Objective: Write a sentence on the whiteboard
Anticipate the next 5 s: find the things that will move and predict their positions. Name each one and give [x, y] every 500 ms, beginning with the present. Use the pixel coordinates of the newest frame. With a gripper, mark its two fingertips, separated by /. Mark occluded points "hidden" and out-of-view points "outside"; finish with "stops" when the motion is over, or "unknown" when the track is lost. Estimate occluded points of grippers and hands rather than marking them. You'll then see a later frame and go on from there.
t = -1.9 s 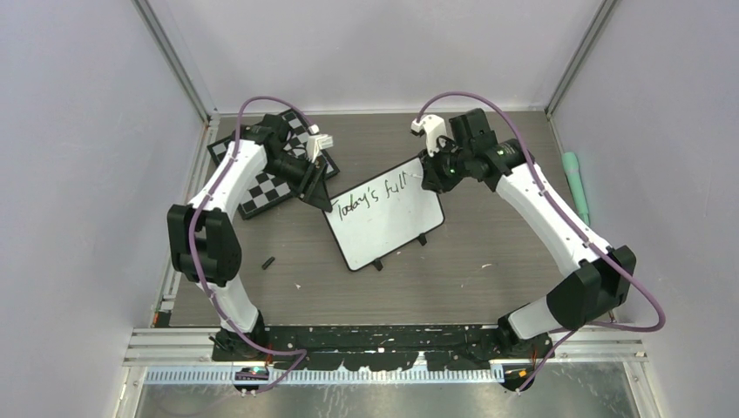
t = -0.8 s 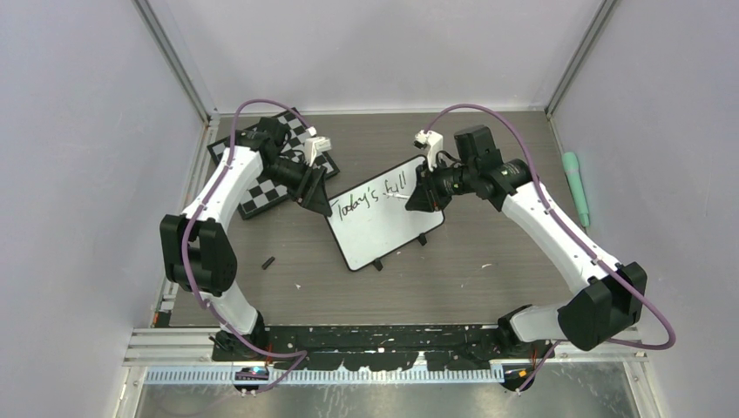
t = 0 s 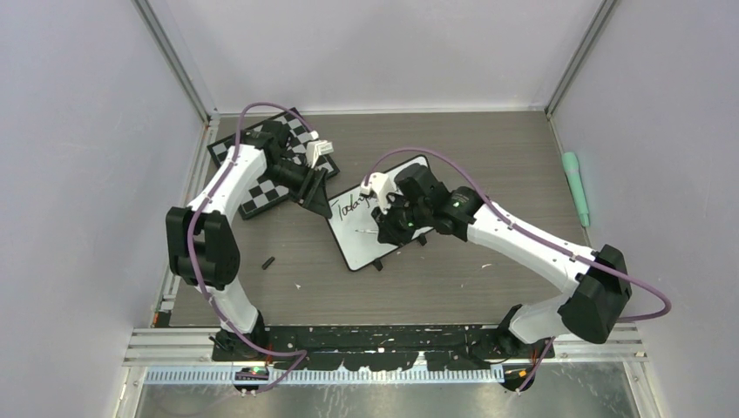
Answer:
white marker pen: [376, 232] [383, 237] [384, 235] [382, 236] [381, 238] [383, 237] [385, 232] [389, 226] [389, 223] [390, 224] [395, 235]
robot's right gripper: [380, 239]/[382, 236] [385, 243]/[387, 239] [387, 241]/[389, 237] [385, 242]/[387, 239] [385, 244]/[387, 240] [390, 242]/[393, 239] [387, 237]/[389, 234] [389, 235]/[391, 231] [392, 228]/[395, 225] [391, 231]/[394, 227] [398, 243]/[400, 240]

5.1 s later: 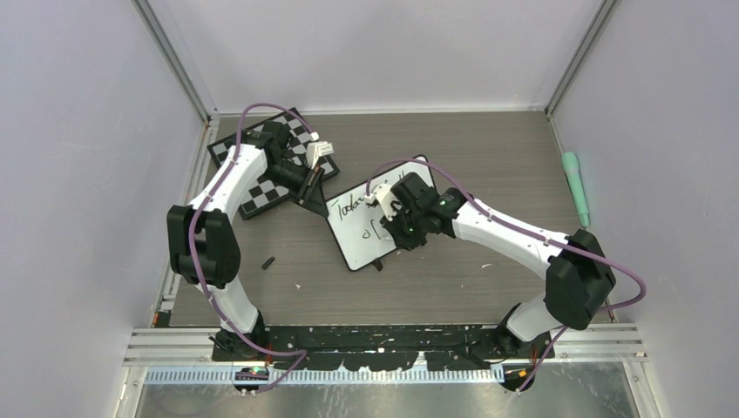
white marker pen: [396, 237] [396, 234] [396, 231] [396, 229] [399, 228] [402, 228] [405, 225] [406, 223] [405, 220] [405, 218] [408, 227]
robot's right gripper: [398, 245]/[401, 242] [392, 247]/[394, 244] [392, 239]/[394, 235] [398, 237]/[400, 233] [400, 239]/[402, 235] [400, 238]/[403, 235] [405, 233]/[408, 230] [409, 230]/[412, 227] [406, 227]/[409, 224] [405, 225]/[408, 223] [409, 236]/[412, 233]

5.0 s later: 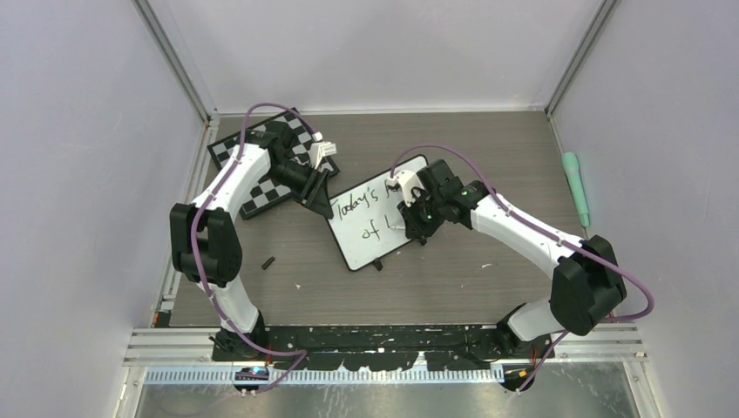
robot's right gripper: [409, 235]/[411, 232] [410, 238]/[413, 235] [408, 229]/[410, 226] [411, 232]/[413, 229] [415, 237]/[417, 234] [414, 227]/[416, 224] [412, 228]/[415, 225] [414, 231]/[416, 228] [420, 228]/[422, 225] [416, 222]/[419, 219] [411, 227]/[413, 224]

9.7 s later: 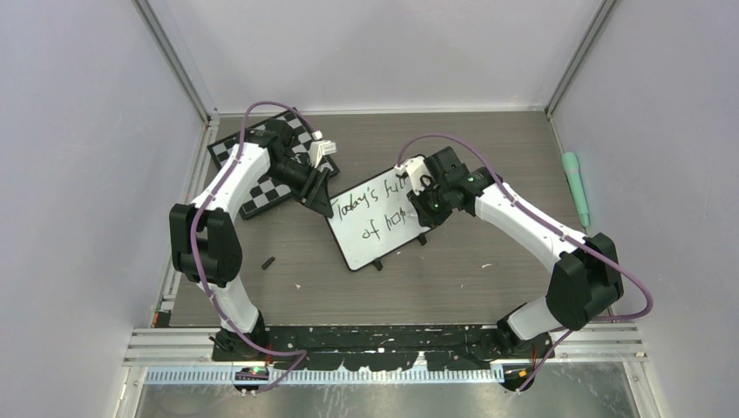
robot's left gripper: [327, 211]/[334, 215] [327, 211]/[334, 215] [327, 211]/[334, 215] [327, 211]/[334, 215] [327, 211]/[334, 215] [327, 211]/[334, 215] [327, 211]/[334, 215] [327, 211]/[334, 215] [327, 211]/[334, 215] [327, 210]/[334, 215] [288, 185]/[300, 194]
robot's right gripper: [422, 223]/[424, 221] [422, 225]/[425, 222] [424, 222]/[427, 219] [428, 221]/[431, 218] [428, 213]/[431, 210] [425, 218]/[428, 215] [428, 225]/[431, 222] [433, 222]/[436, 219] [436, 218]/[438, 215] [435, 219]/[438, 216] [429, 215]/[431, 212]

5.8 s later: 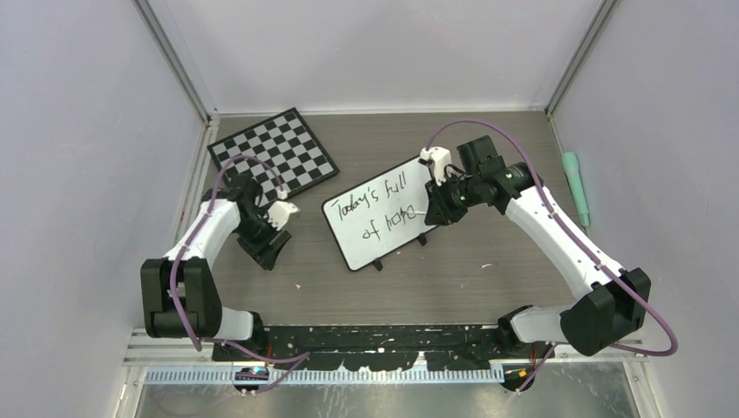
white marker pen: [430, 215] [432, 214] [433, 215] [434, 214] [433, 208] [411, 202] [396, 220] [391, 225] stops
small black marker cap: hidden hidden hidden hidden hidden [318, 208] [353, 225] [358, 229] stops
robot's left gripper: [260, 255]/[272, 267] [259, 264]/[270, 275] [259, 259]/[270, 270] [264, 261]/[271, 268] [265, 247]/[266, 248] [311, 207]/[312, 209] [350, 227]/[351, 229] stops
robot's right gripper: [427, 221]/[430, 219] [429, 221]/[432, 219] [430, 222]/[433, 219] [432, 222]/[435, 220] [430, 216]/[433, 213] [413, 212]/[415, 211] [397, 232]/[399, 231] [394, 237]/[395, 236] stops

